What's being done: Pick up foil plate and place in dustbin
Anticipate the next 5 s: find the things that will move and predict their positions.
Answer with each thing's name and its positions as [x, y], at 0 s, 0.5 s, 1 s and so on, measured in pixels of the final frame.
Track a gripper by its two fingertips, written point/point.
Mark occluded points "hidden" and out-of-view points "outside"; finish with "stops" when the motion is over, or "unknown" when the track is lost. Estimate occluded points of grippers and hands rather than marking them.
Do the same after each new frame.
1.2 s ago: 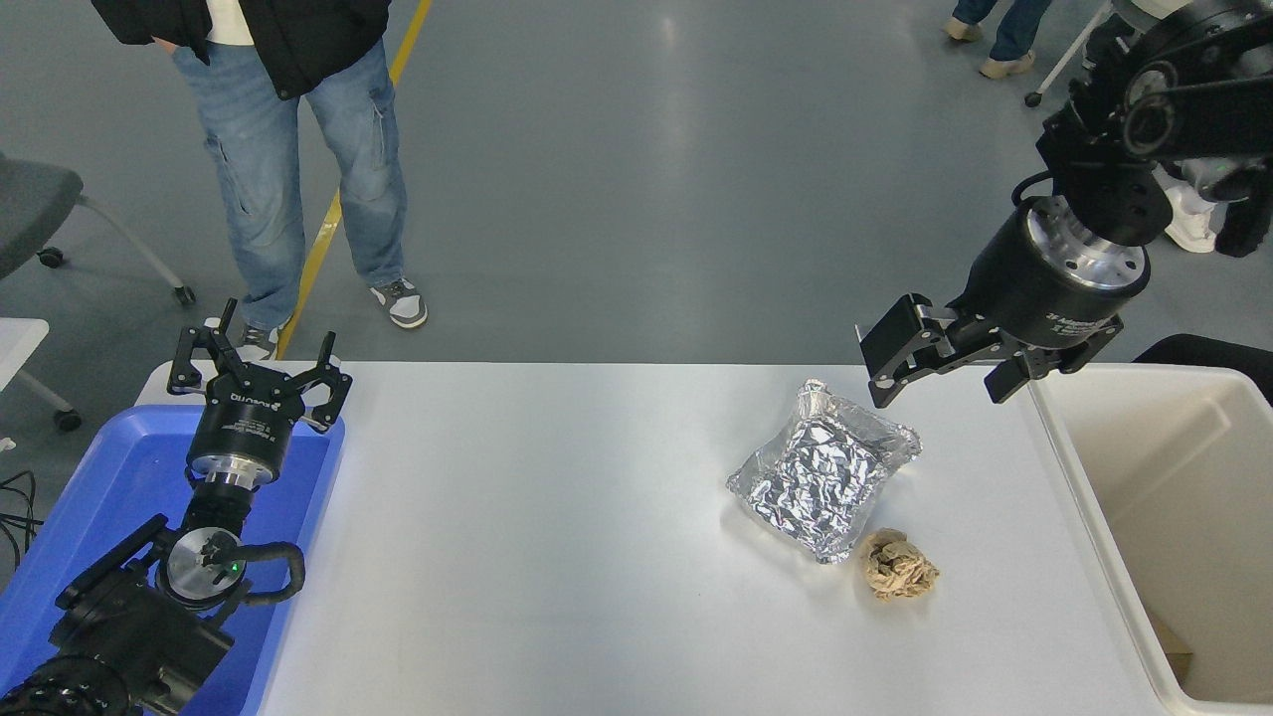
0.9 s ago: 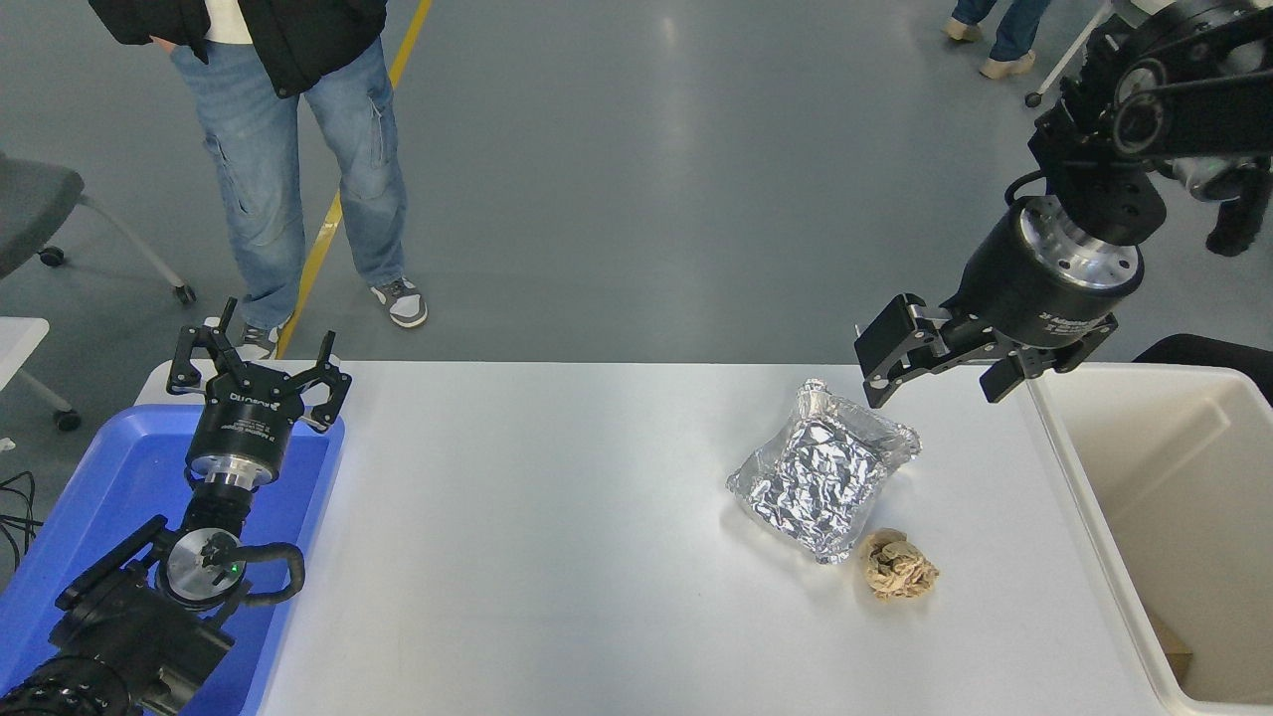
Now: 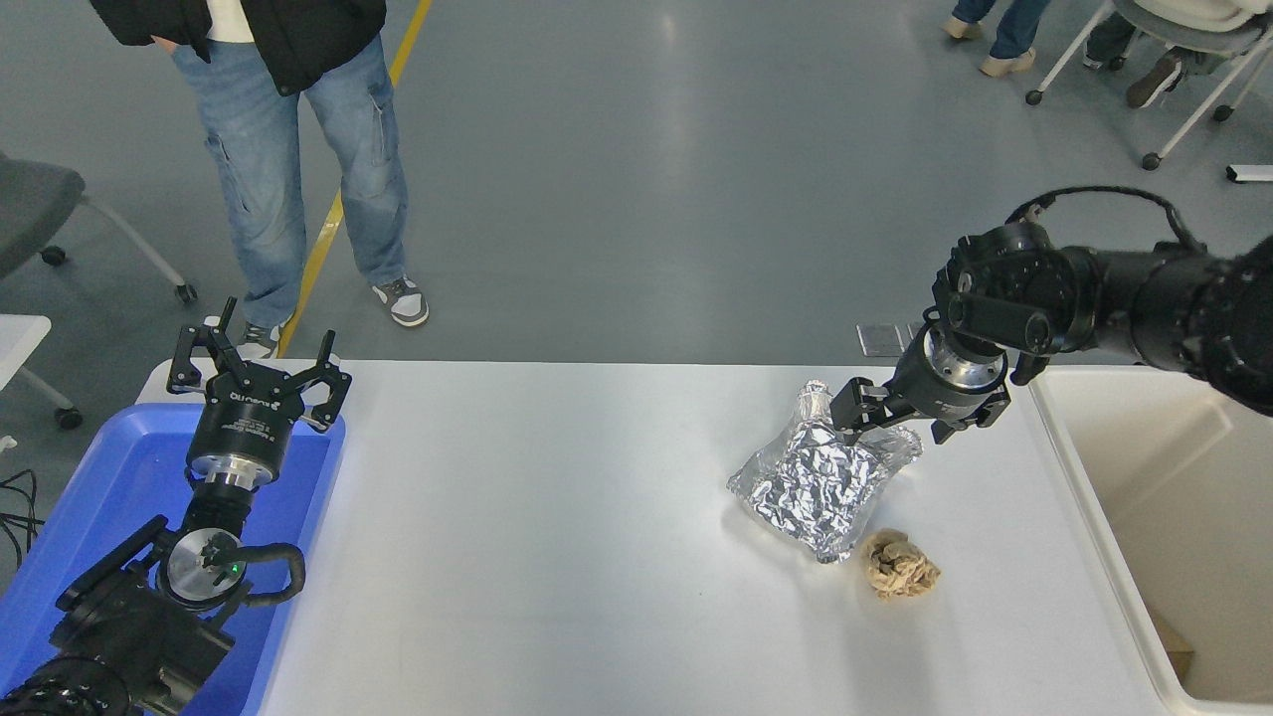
crumpled foil plate: [824, 471] [824, 471] [808, 471] [821, 420] [854, 307] [963, 204] [1172, 274] [1252, 408] [1222, 488] [1189, 517] hidden
robot's right gripper: [860, 439]/[941, 438] [870, 491]/[897, 493] [856, 502]/[856, 502] [850, 466]/[850, 466] [929, 296]/[929, 296] [988, 194]/[988, 194] outside outside outside [1182, 514]/outside [1103, 355]/[1206, 350]

